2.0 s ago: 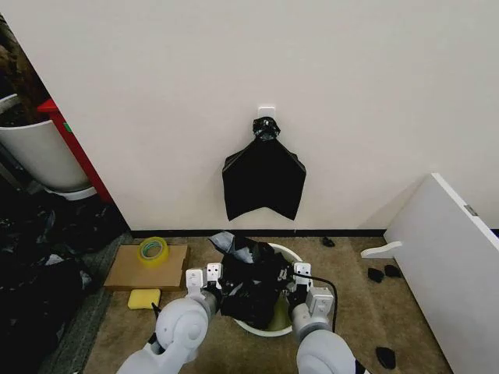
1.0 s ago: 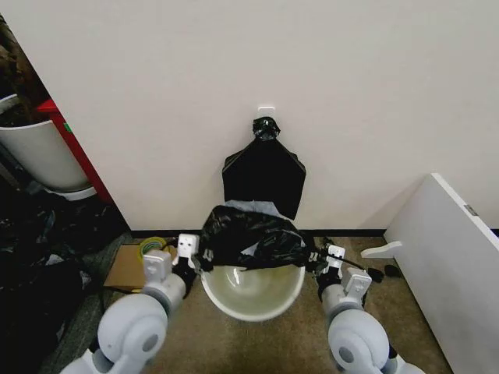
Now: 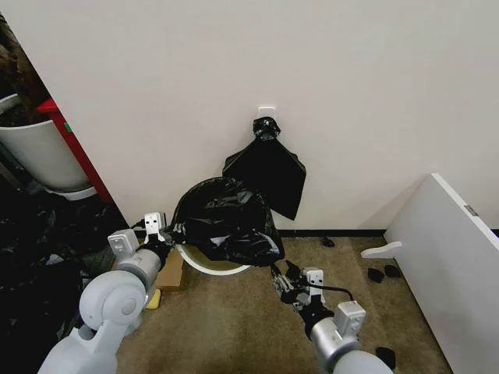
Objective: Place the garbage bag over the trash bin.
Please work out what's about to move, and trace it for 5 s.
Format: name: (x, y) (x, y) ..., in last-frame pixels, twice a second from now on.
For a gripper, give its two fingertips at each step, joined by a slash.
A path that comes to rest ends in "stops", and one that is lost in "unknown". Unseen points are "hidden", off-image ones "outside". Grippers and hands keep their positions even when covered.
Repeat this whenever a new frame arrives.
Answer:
black garbage bag: (228, 222) (230, 226) (237, 230) (239, 233) (237, 237) (234, 239) (233, 234) (238, 240) (245, 238) (249, 237) (257, 242)
white round trash bin: (223, 228) (225, 232) (233, 237) (235, 239) (234, 235) (233, 231) (232, 231) (236, 237) (244, 237) (249, 236) (257, 240)
robot's left gripper: (184, 218)/(184, 218) (185, 221)/(185, 221) (195, 226)/(196, 226) (197, 228)/(197, 227) (189, 222)/(189, 222) (199, 224)/(200, 223) (194, 224)/(195, 224) (203, 231)/(203, 231) (206, 228)/(206, 228) (210, 225)/(210, 225) (218, 228)/(219, 228)
robot's right gripper: (284, 263)/(271, 263) (286, 271)/(255, 273) (282, 253)/(255, 262) (270, 256)/(262, 260) (249, 275)/(249, 275) (246, 298)/(246, 298) (275, 280)/(274, 283) (297, 250)/(286, 271) (278, 226)/(268, 229) (254, 229)/(254, 229) (263, 220)/(263, 220)

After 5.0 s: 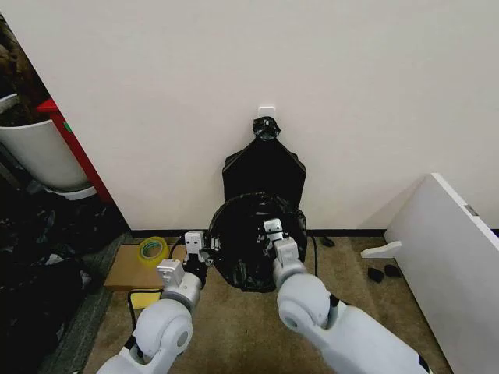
black garbage bag: (257, 242) (266, 249) (257, 245) (258, 245) (258, 245) (258, 245) (257, 244) (256, 244) (257, 248) (253, 248) (251, 249)
white round trash bin: (257, 240) (266, 247) (257, 244) (258, 244) (258, 243) (258, 243) (257, 242) (256, 242) (257, 246) (253, 246) (250, 247)
robot's left gripper: (218, 228)/(219, 228) (226, 232)/(226, 232) (217, 227)/(217, 227) (217, 225)/(217, 225) (218, 225)/(218, 225) (217, 226)/(217, 226) (214, 222)/(214, 222) (214, 225)/(214, 225) (219, 232)/(219, 232) (220, 232)/(220, 232) (208, 239)/(209, 239)
robot's right gripper: (263, 220)/(263, 220) (269, 215)/(269, 215) (265, 232)/(265, 232) (253, 248)/(253, 248) (260, 229)/(260, 229) (253, 252)/(253, 252) (261, 250)/(261, 250) (246, 238)/(246, 238) (243, 211)/(243, 211) (254, 223)/(254, 223) (258, 221)/(258, 221)

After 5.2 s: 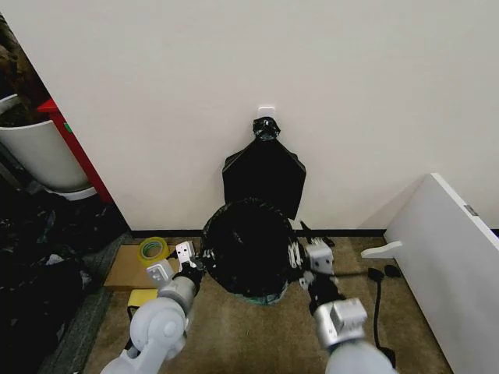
black garbage bag: (250, 250) (248, 244) (244, 242) (241, 241) (242, 246) (250, 266) (248, 277) (248, 282) (251, 279) (255, 278) (259, 289)
white round trash bin: (249, 248) (247, 242) (244, 240) (240, 238) (241, 242) (254, 263) (257, 272) (258, 276) (259, 273) (259, 273) (259, 284)
robot's left gripper: (213, 245)/(214, 245) (209, 244)/(210, 244) (204, 242)/(205, 242) (202, 240)/(202, 239) (204, 245)/(204, 245) (217, 243)/(217, 243) (221, 249)/(221, 249) (222, 248)/(222, 249) (221, 247)/(221, 248) (220, 243)/(220, 243) (224, 280)/(225, 280)
robot's right gripper: (298, 224)/(290, 225) (315, 262)/(286, 266) (302, 276)/(270, 283) (300, 254)/(273, 270) (293, 256)/(267, 283) (349, 192)/(315, 199) (307, 210)/(281, 233) (301, 222)/(277, 247) (309, 216)/(283, 239) (329, 191)/(295, 205) (322, 199)/(287, 212)

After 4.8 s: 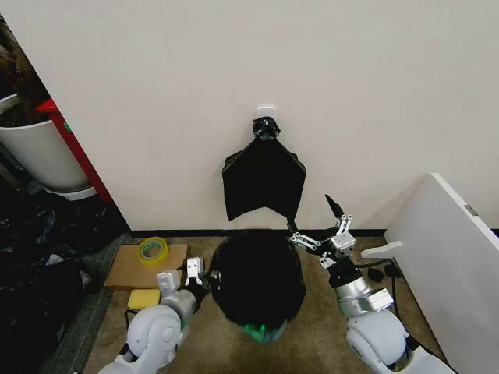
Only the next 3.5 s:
black garbage bag: (257, 283) (262, 299) (264, 295) stops
white round trash bin: (257, 278) (262, 293) (264, 289) (268, 288) stops
robot's left gripper: (223, 266)/(223, 266) (228, 284)/(228, 284) (215, 275)/(228, 272) (198, 259)/(226, 254) (164, 206)/(200, 203) (149, 200)/(181, 200) stops
robot's right gripper: (324, 197)/(289, 210) (321, 200)/(287, 214) (322, 201)/(288, 214) (325, 201)/(291, 213) (339, 206)/(303, 211) (365, 192)/(329, 196) stops

